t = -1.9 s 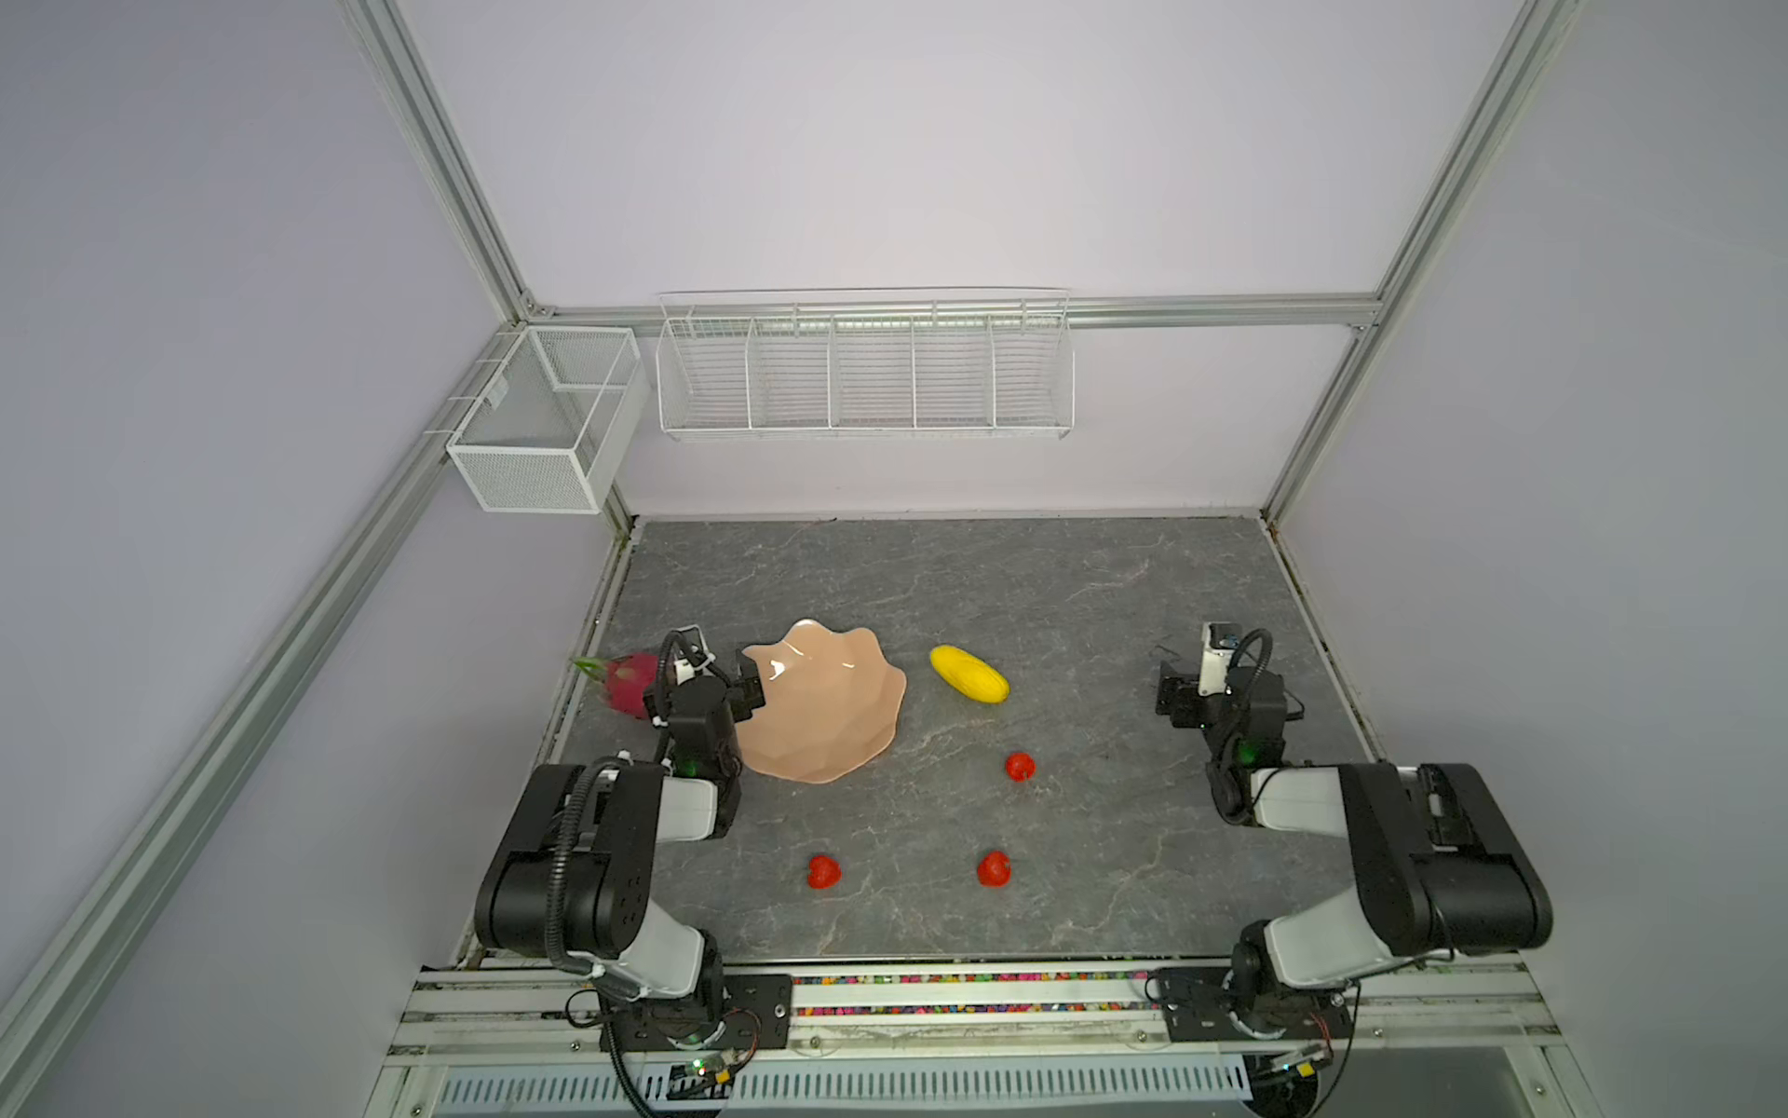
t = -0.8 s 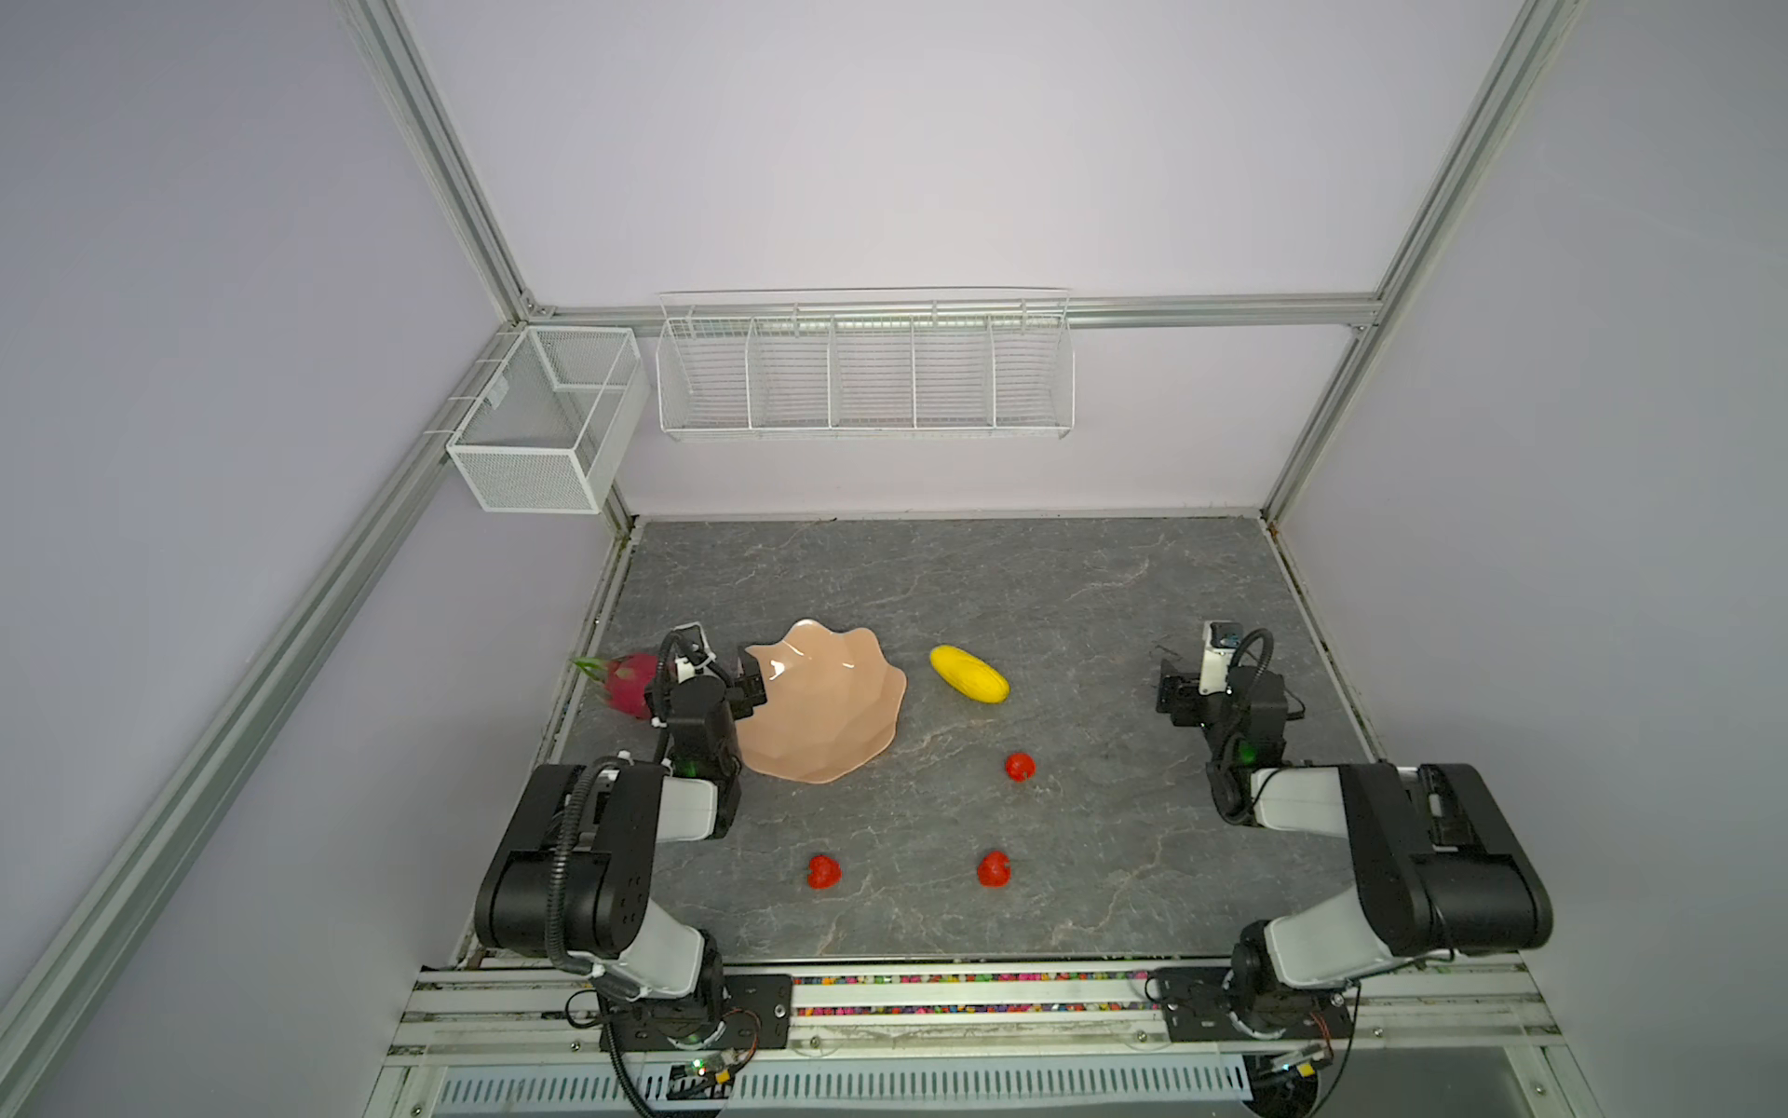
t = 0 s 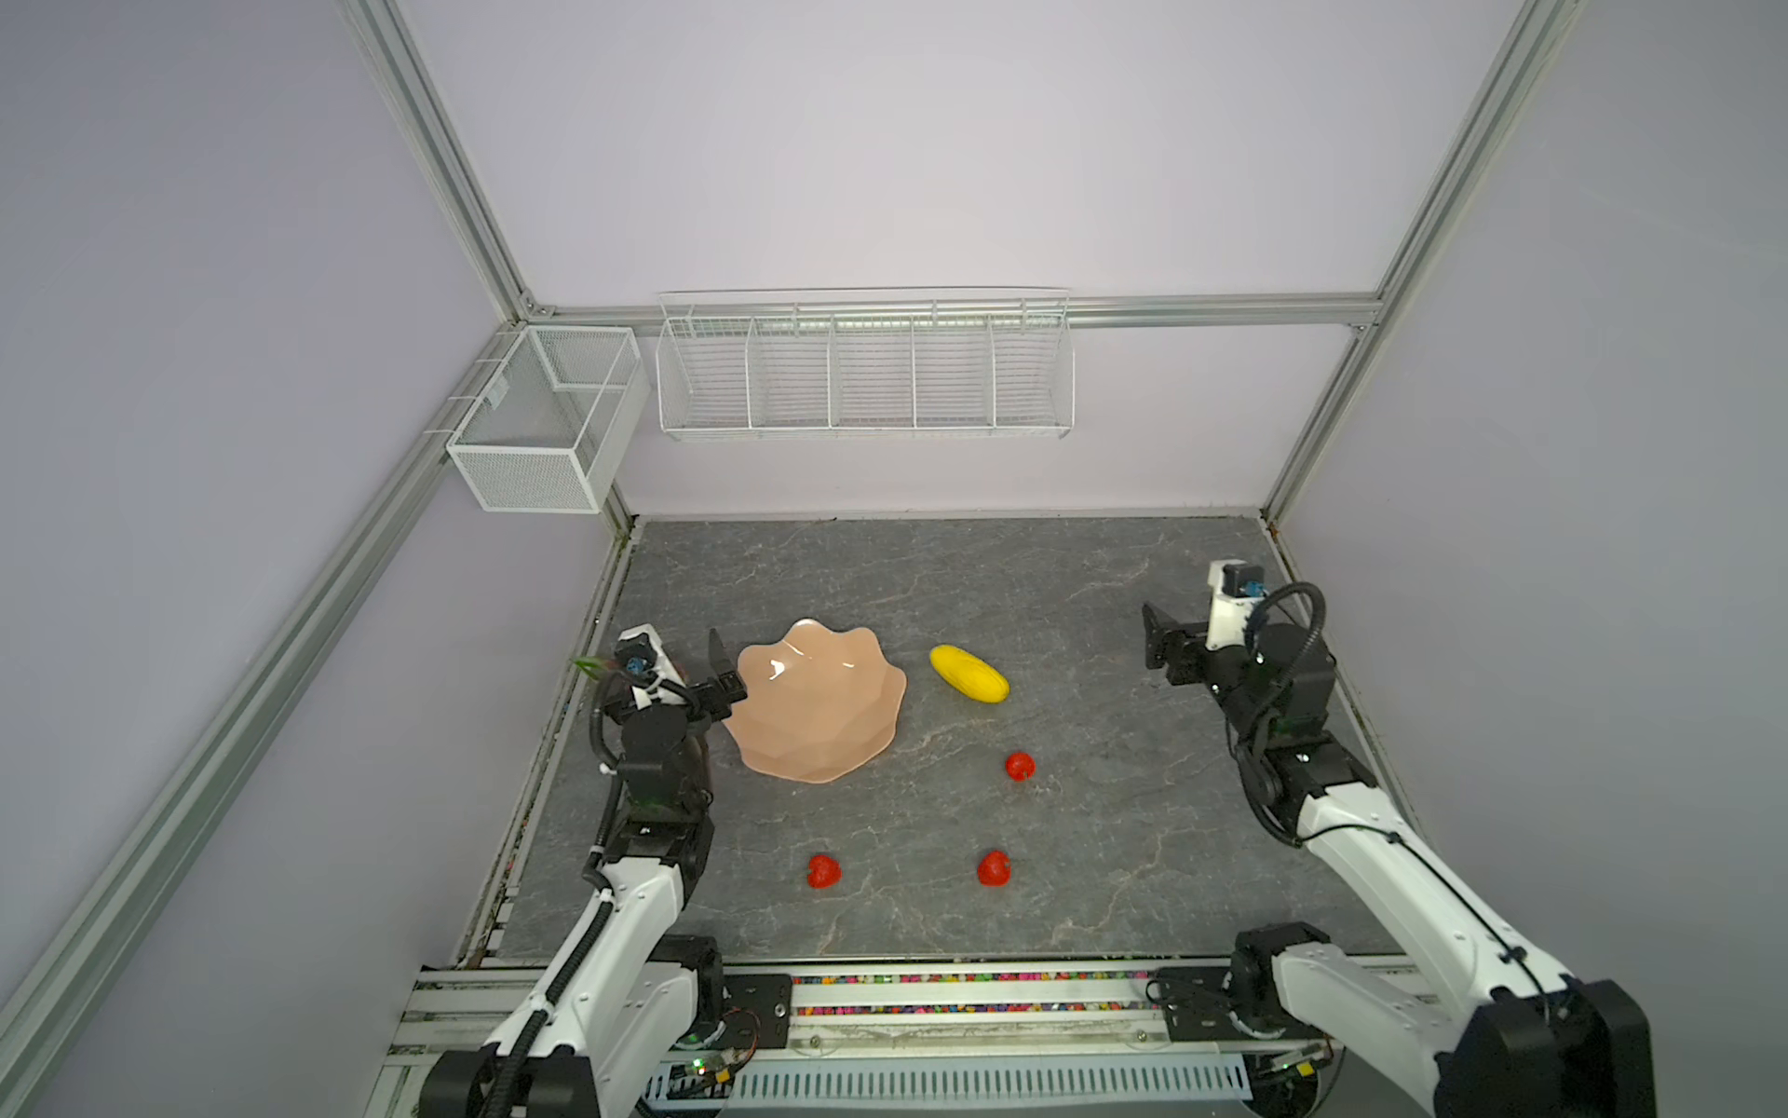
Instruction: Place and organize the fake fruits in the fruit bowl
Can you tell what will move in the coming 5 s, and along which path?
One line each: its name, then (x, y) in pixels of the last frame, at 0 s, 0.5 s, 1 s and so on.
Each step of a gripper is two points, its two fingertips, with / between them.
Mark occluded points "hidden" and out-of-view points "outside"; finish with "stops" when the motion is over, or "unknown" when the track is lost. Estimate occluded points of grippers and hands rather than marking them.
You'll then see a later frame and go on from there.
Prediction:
pink dragon fruit: (631, 682) (631, 682) hidden hidden hidden (813, 693) stops
robot's left gripper: (634, 659)/(711, 635) (612, 694)/(669, 646) (616, 713)/(664, 662) (626, 718)/(662, 675) (662, 694)/(713, 657) (787, 712)/(843, 702) (796, 719)/(850, 713) (791, 717)/(857, 712) (786, 704)/(853, 699) (782, 682)/(855, 679) (782, 720)/(854, 719)
robot's right gripper: (1152, 608)/(1213, 604) (918, 760)/(953, 712) (884, 796)/(915, 744) (878, 799)/(907, 746) (919, 781)/(954, 737) (987, 777)/(1029, 749) (996, 781)/(1040, 754) (997, 781)/(1041, 754) (1003, 763)/(1051, 741) (968, 696)/(1015, 663) (961, 687)/(1003, 654)

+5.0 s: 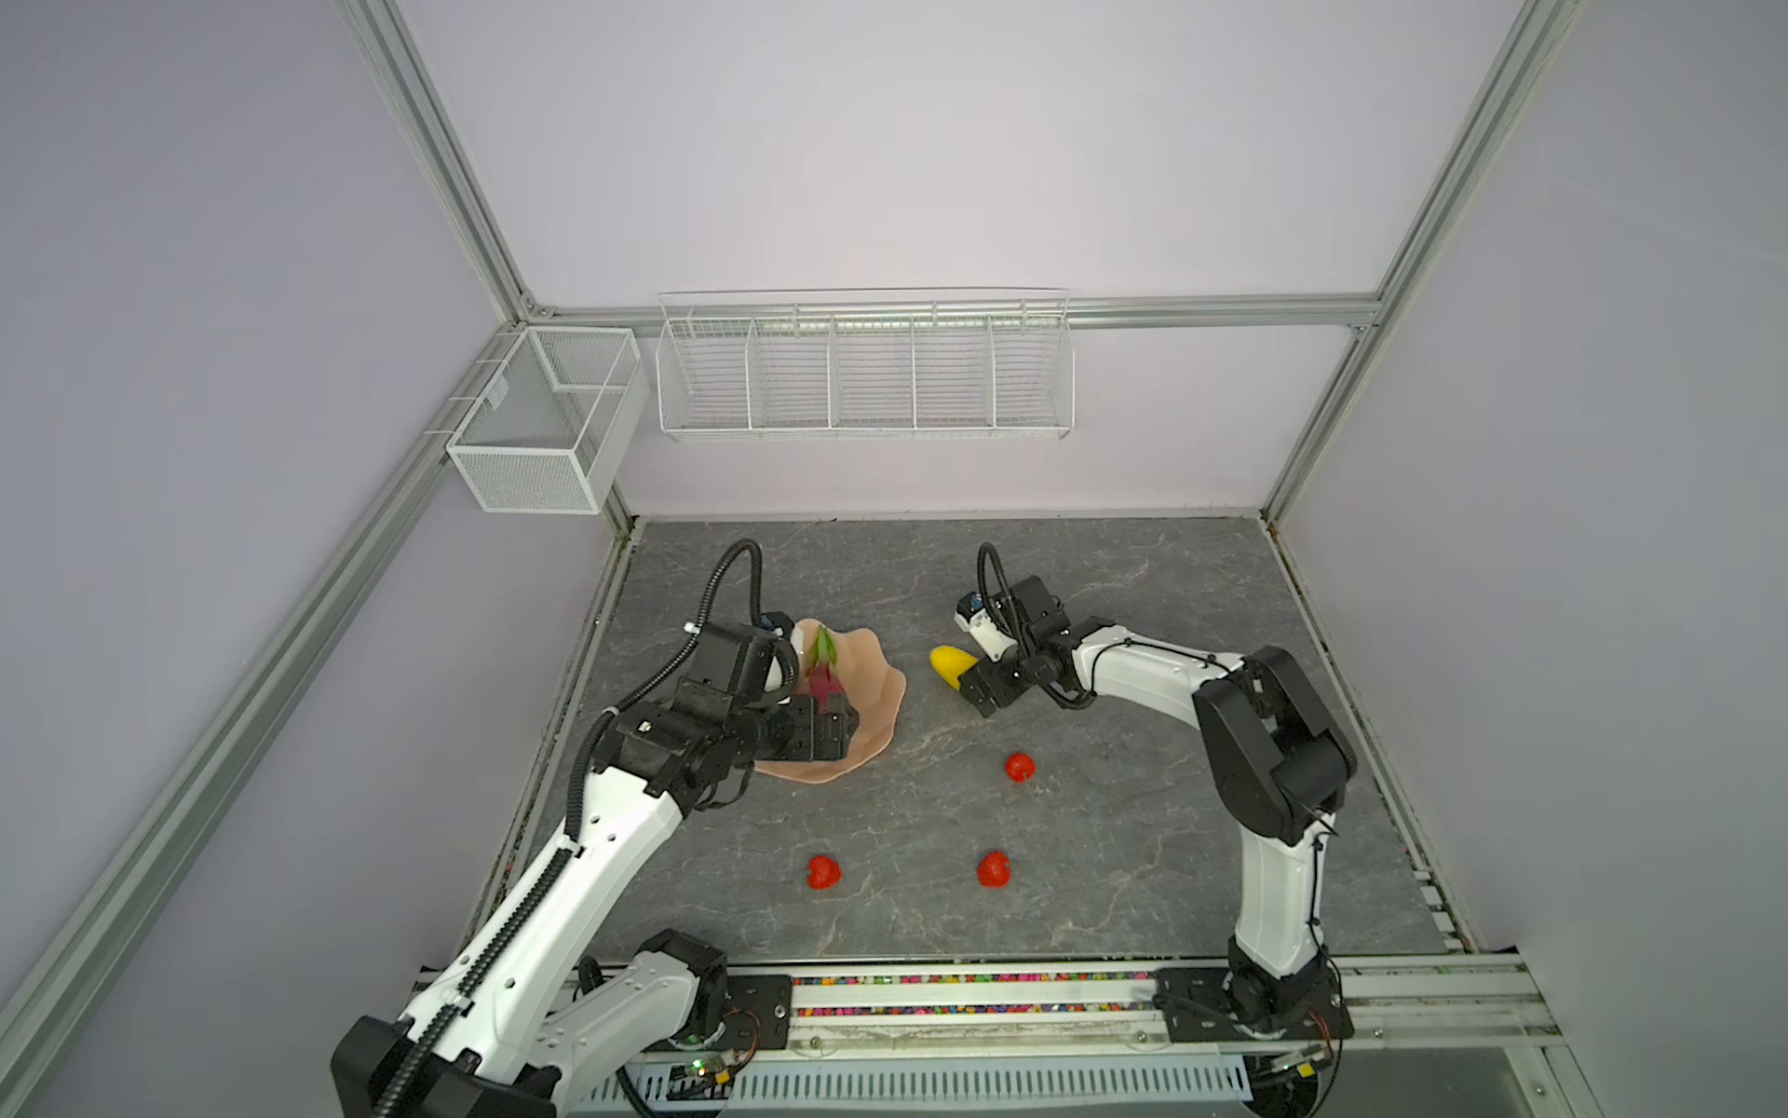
yellow mango: (969, 674) (966, 672) (950, 674) (916, 682) (882, 690) (866, 695) stops
robot's left gripper: (782, 720)/(854, 719) (775, 719)/(848, 717) (747, 711)/(824, 704) (732, 701)/(810, 690) (725, 709)/(804, 697) (725, 713)/(804, 702) (734, 733)/(810, 722) (784, 850)/(850, 833) (798, 857)/(858, 843) (799, 875)/(852, 864) (810, 872)/(851, 864)
robot's right gripper: (961, 687)/(1003, 654) (957, 688)/(980, 669) (952, 656)/(972, 643) (880, 702)/(899, 695) (861, 695)/(884, 692) (851, 688)/(880, 685) (853, 680)/(891, 673) (917, 713)/(961, 688) (946, 893)/(984, 846) (937, 884)/(976, 835) (943, 880)/(983, 831)

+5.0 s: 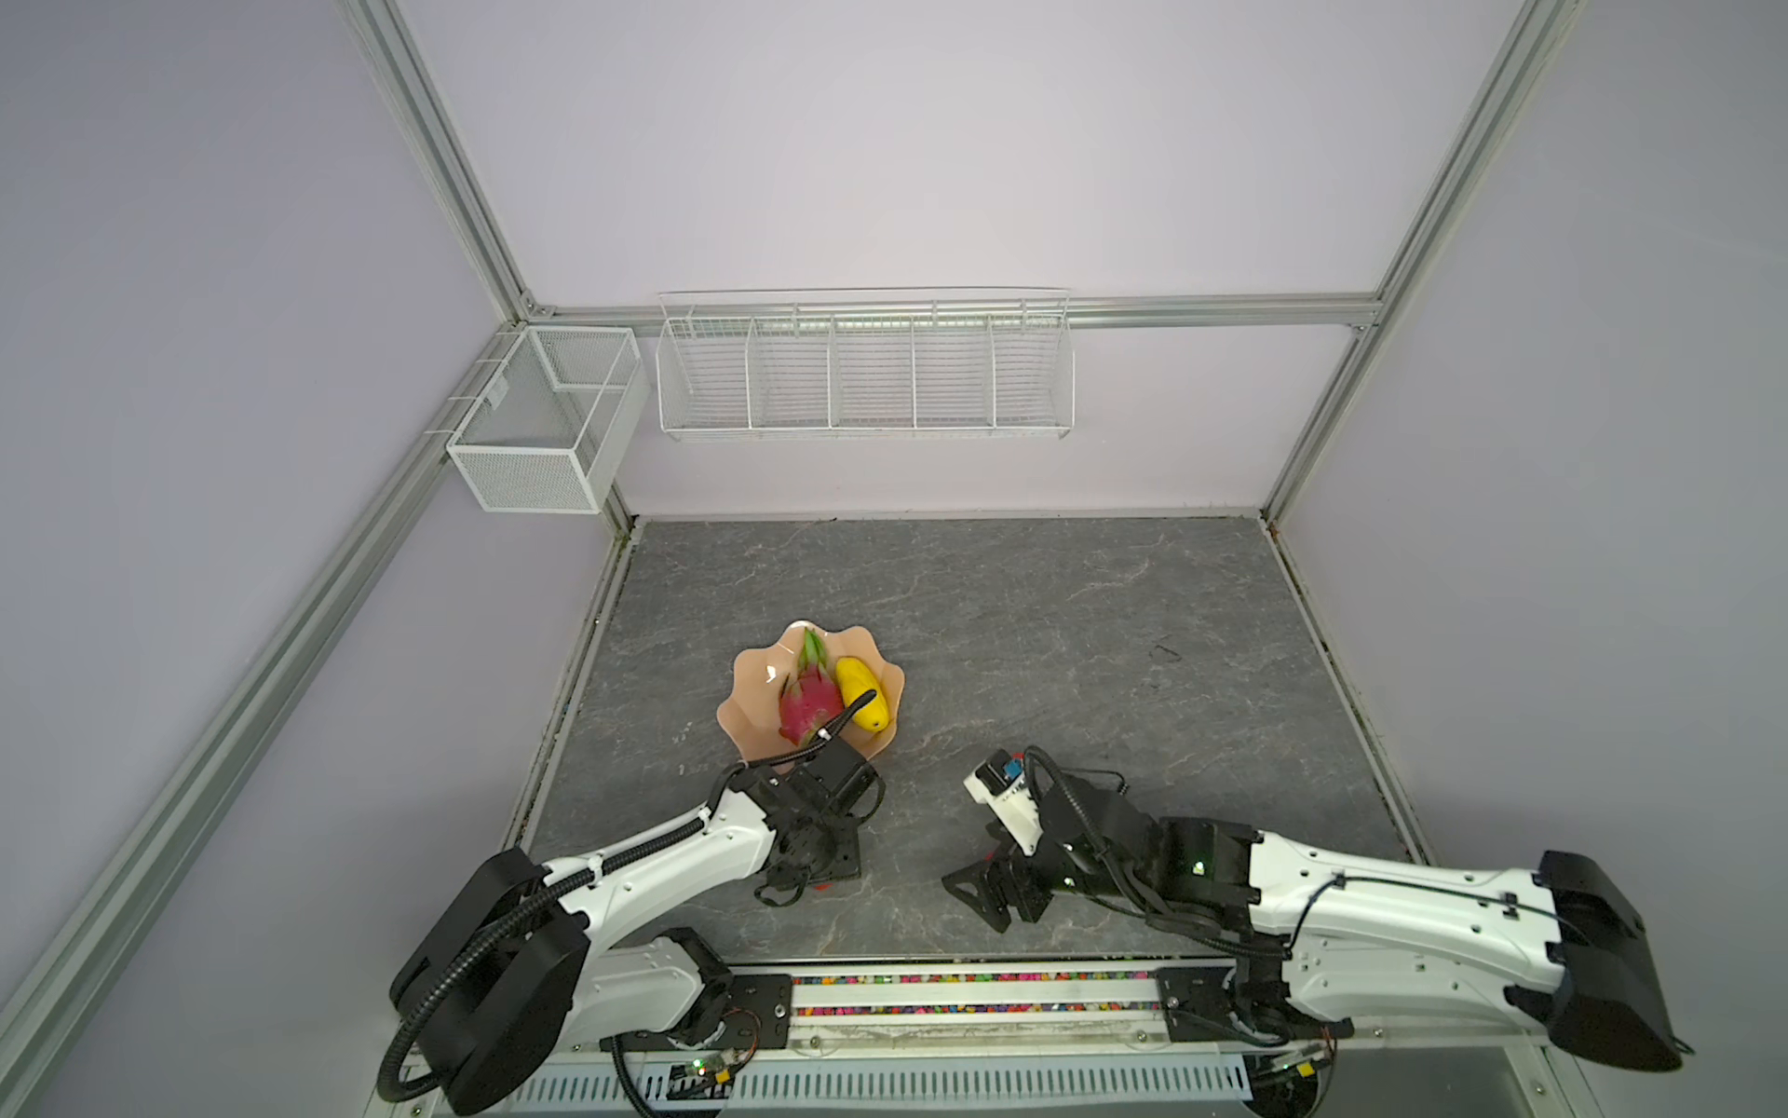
small red fruit: (821, 869) hidden hidden hidden (766, 733) stops
robot's left gripper: (810, 872)/(851, 864) (820, 864)/(848, 859) (823, 787)/(850, 779) (744, 744)/(769, 733) (749, 728)/(775, 719) (745, 731)/(778, 721) (739, 701)/(785, 688) (905, 795)/(957, 808) (979, 839)/(1024, 875) (985, 846)/(1023, 882) (988, 856)/(1017, 885)
robot's right gripper: (943, 880)/(983, 831) (946, 878)/(989, 827) (913, 859)/(955, 804) (891, 858)/(931, 800) (891, 854)/(932, 796) (894, 846)/(935, 790) (948, 829)/(992, 786) (1050, 875)/(1098, 852) stops

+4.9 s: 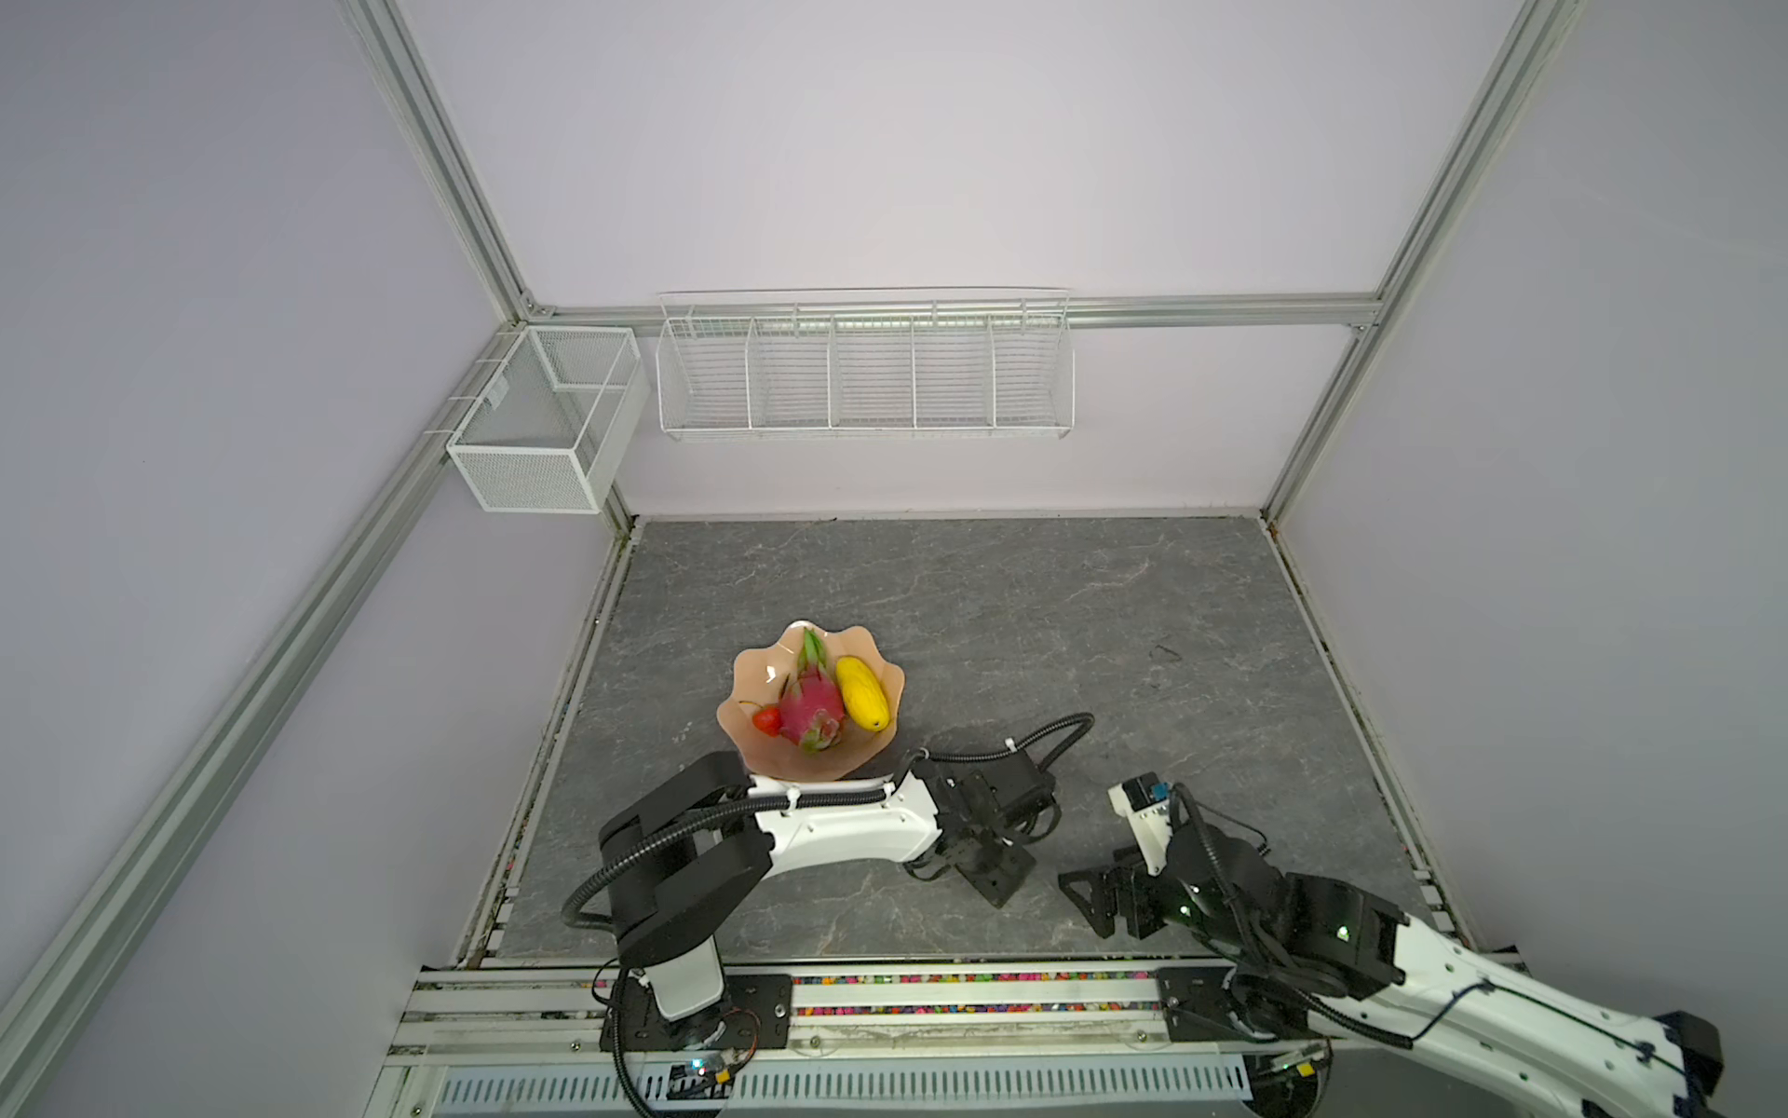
robot's left gripper: (985, 854)/(1018, 887) (990, 861)/(1011, 882) (956, 773)/(981, 789) (749, 671)/(778, 665) (751, 696)/(777, 689) (759, 685)/(786, 676) (750, 677)/(789, 665) (926, 721)/(974, 728) (1007, 755)/(1056, 757) (1001, 768)/(1038, 770) (947, 716)/(977, 715)
robot's right gripper: (1058, 877)/(1108, 855) (1059, 875)/(1109, 853) (1029, 848)/(1080, 818) (928, 787)/(974, 747) (923, 792)/(966, 751) (933, 791)/(976, 750) (966, 777)/(1014, 744) (1054, 815)/(1107, 802) (1076, 833)/(1128, 822) (1075, 835)/(1127, 824) (1055, 827)/(1108, 815)

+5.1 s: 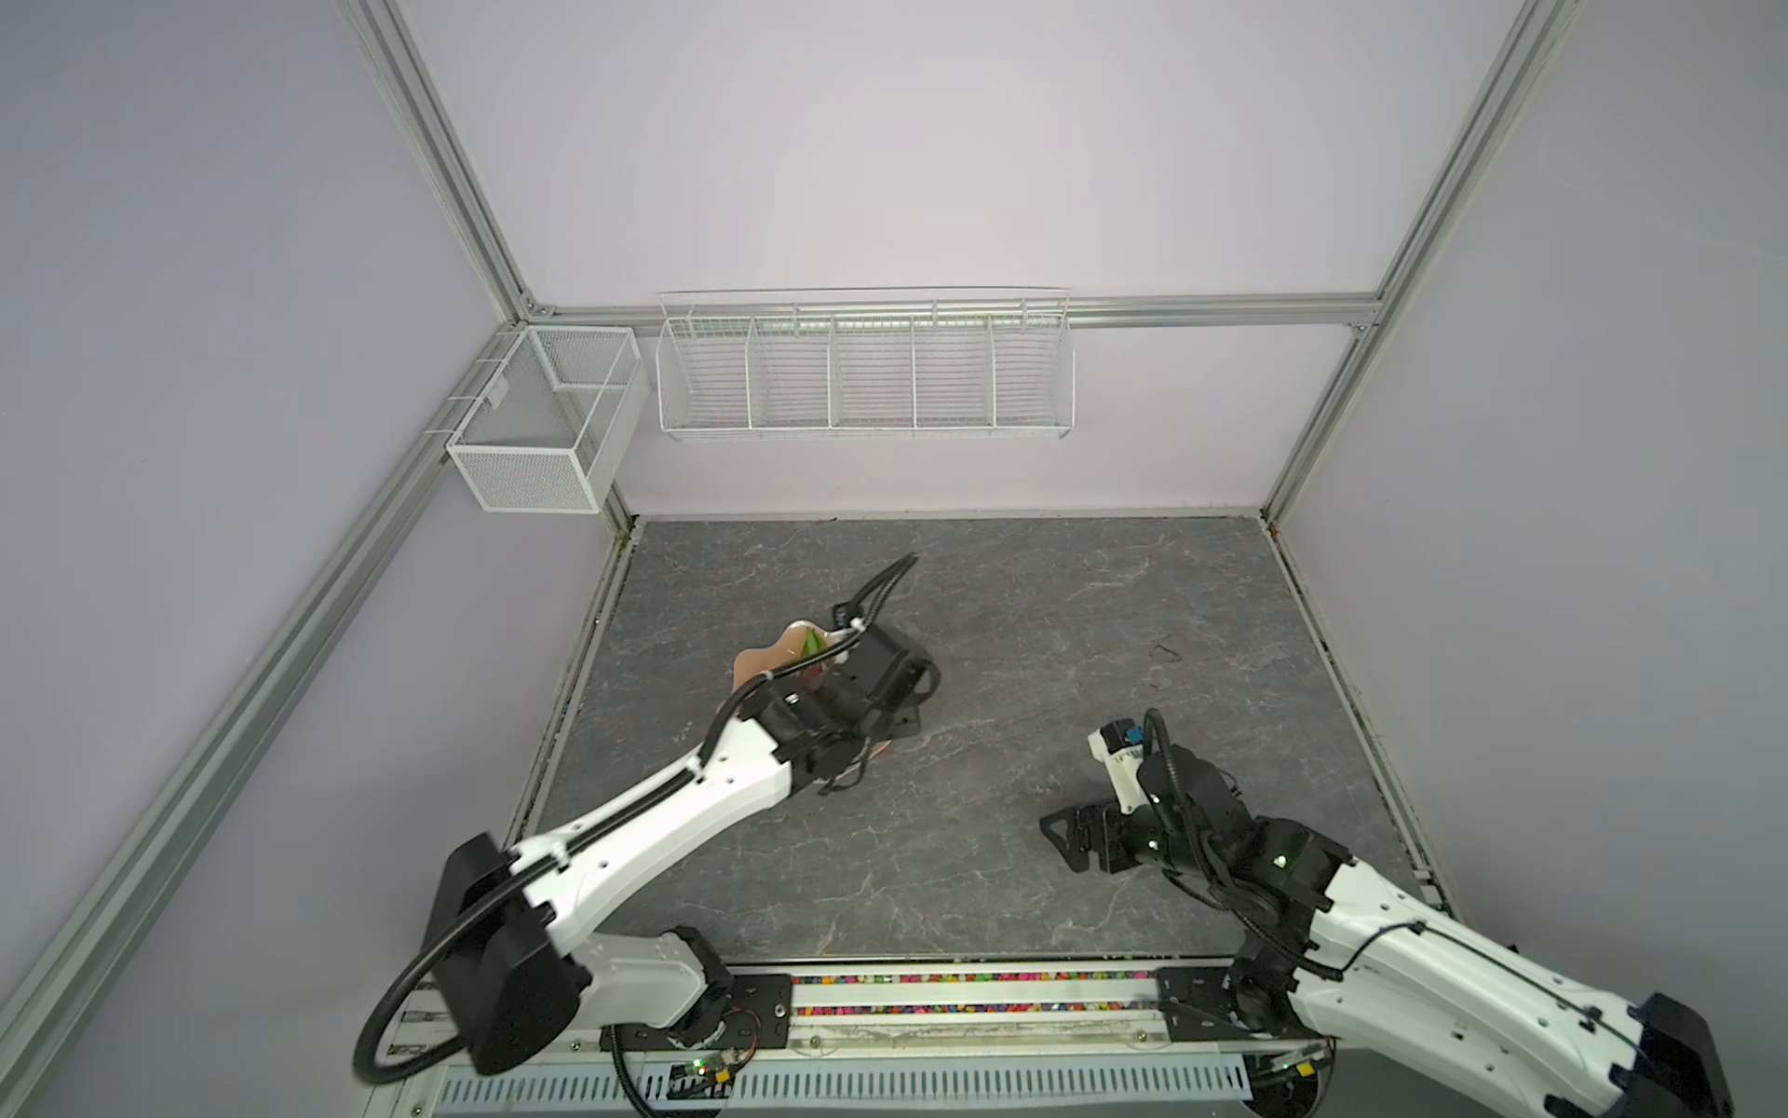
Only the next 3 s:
robot's left gripper: (872, 703)/(902, 697) (743, 771)/(771, 759) (749, 759)/(787, 746) (698, 699)/(762, 678) (628, 739)/(701, 713) (660, 693)/(730, 672) unknown
robot's right gripper: (1041, 820)/(1092, 806) (992, 797)/(1035, 770) (991, 799)/(1034, 771) (1064, 714)/(1123, 707) (1186, 700)/(1254, 711) (1170, 666)/(1227, 670) unknown

